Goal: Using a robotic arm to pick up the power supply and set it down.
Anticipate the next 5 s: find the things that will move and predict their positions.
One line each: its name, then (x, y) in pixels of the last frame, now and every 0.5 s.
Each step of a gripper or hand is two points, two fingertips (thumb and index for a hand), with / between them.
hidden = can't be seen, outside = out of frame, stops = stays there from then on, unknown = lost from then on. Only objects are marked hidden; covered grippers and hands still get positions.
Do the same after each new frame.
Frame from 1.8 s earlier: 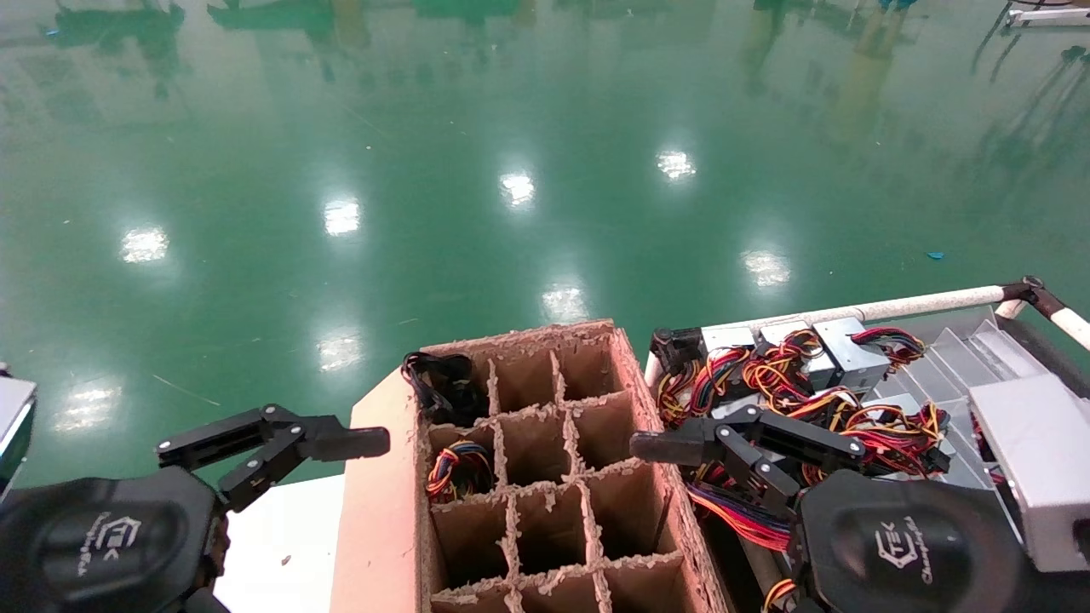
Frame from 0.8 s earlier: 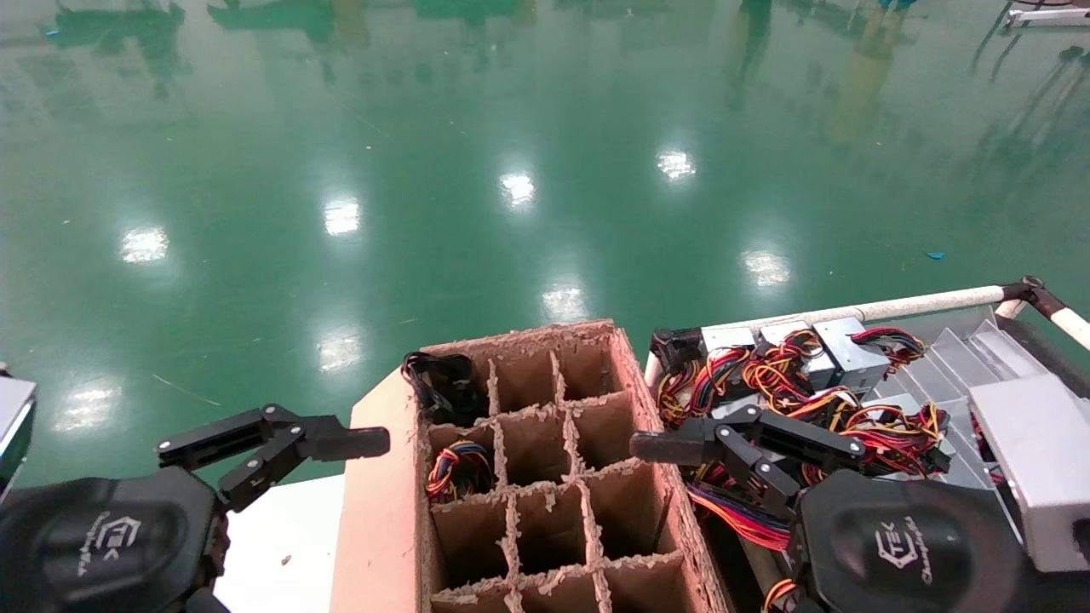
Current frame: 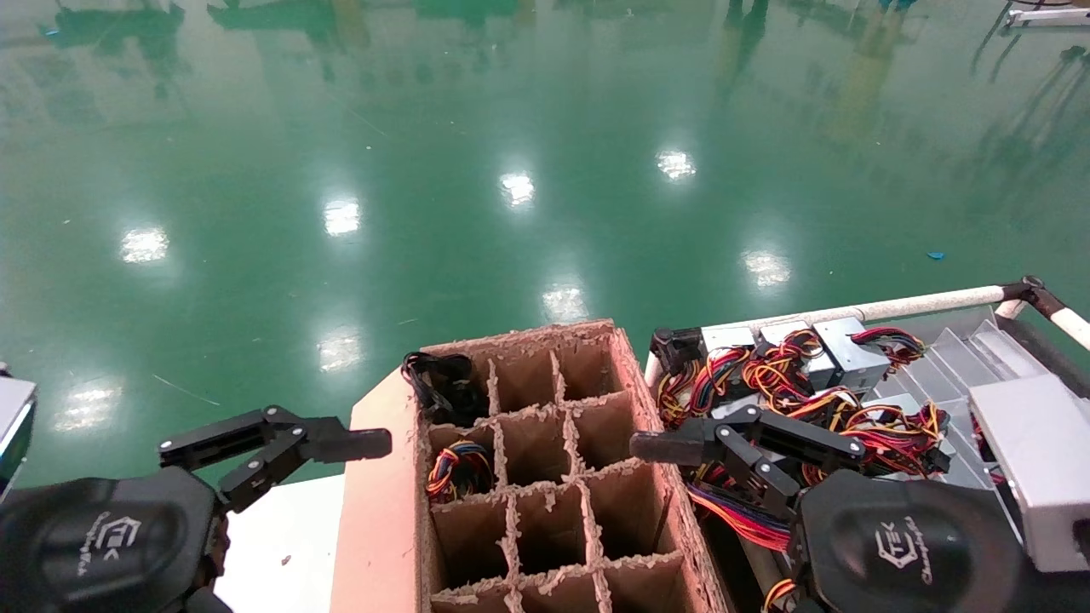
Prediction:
left gripper: (392, 443)/(381, 611) (406, 458)/(407, 602) (420, 490)/(422, 561) (421, 514)/(421, 535) (419, 499)/(421, 552) (417, 477)/(421, 577) (399, 448)/(399, 611) (390, 441)/(378, 611) stops
right gripper: (632, 444)/(639, 611) (632, 444)/(639, 611) (632, 444)/(639, 611) (632, 444)/(639, 611) (582, 433)/(577, 587) (519, 419)/(499, 555) (490, 385)/(480, 497) (453, 392)/(448, 489) (459, 416)/(456, 478) (465, 440)/(463, 467) (471, 428)/(469, 447)

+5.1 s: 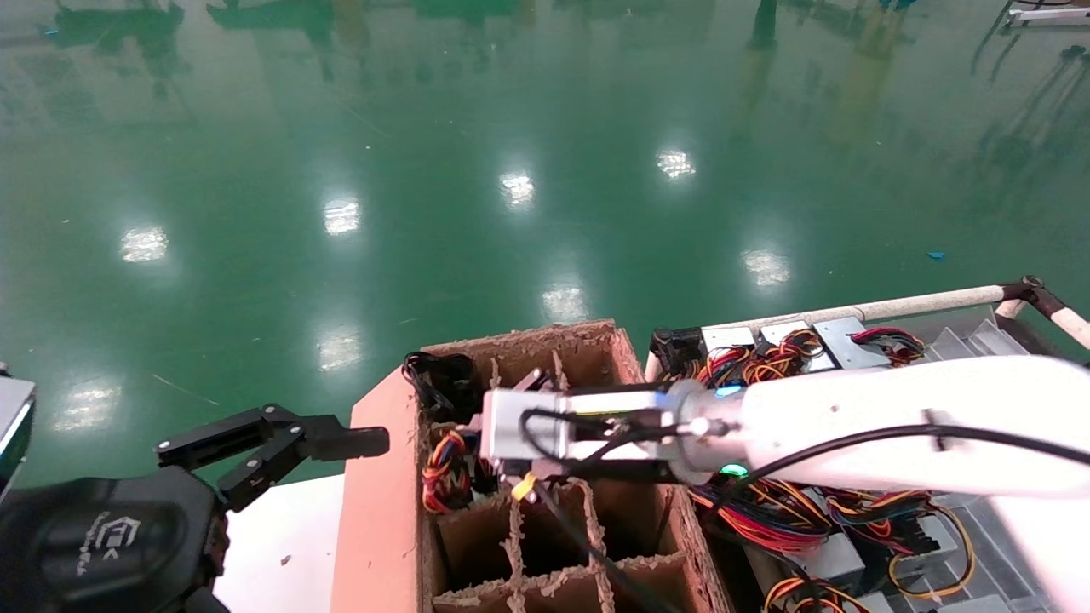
power supply with colored cables: (460, 473) (556, 322) (698, 219) (1018, 306) (1076, 446) (1027, 495) (1011, 492) (1013, 520) (1017, 531) (1017, 530) (1015, 518)
right gripper: (472, 424)/(470, 443) (585, 220)/(584, 242) (745, 72)/(744, 97) (1087, 150)/(1088, 175) outside (1088, 405)/(1088, 424) (1077, 409)/(1082, 426) outside outside outside outside
passerby's hand: outside outside outside (548, 92)/(554, 104) (429, 48)/(438, 58) outside outside outside outside outside outside

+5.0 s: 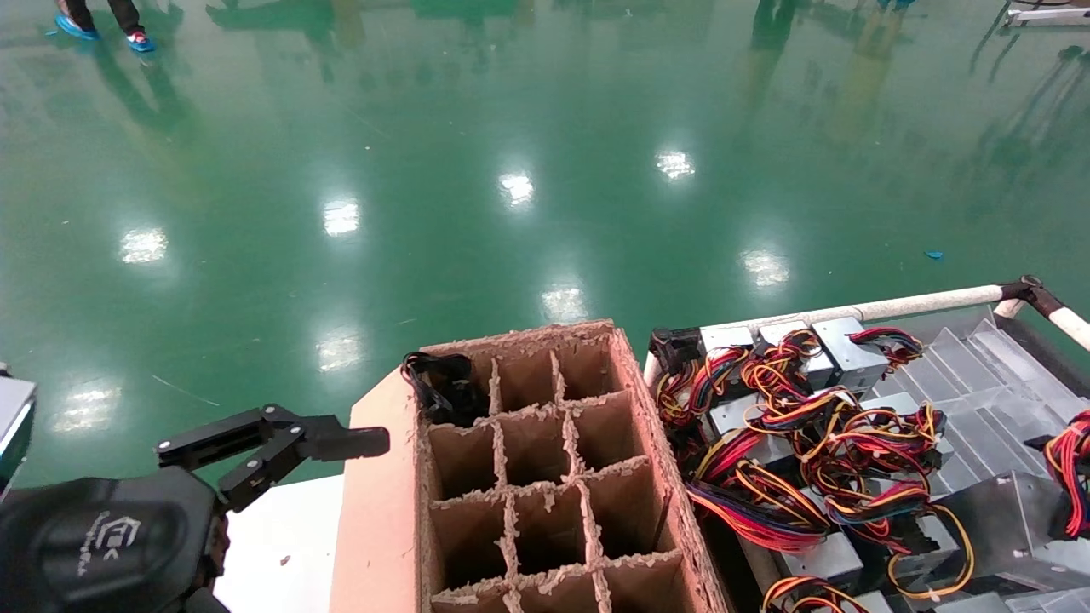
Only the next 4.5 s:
power supply with colored cables: (1015, 518) (1008, 526) (1018, 528) (991, 484) (981, 492) (981, 497) (981, 502) (976, 510) (956, 521) (943, 527)
right gripper: outside outside outside (1047, 395)/(1047, 412) (1027, 407)/(1027, 424) (1031, 400)/(1019, 430) (1035, 393)/(1012, 436) (1074, 407)/(1014, 455) (1088, 372)/(1045, 446) (1033, 323)/(996, 417)

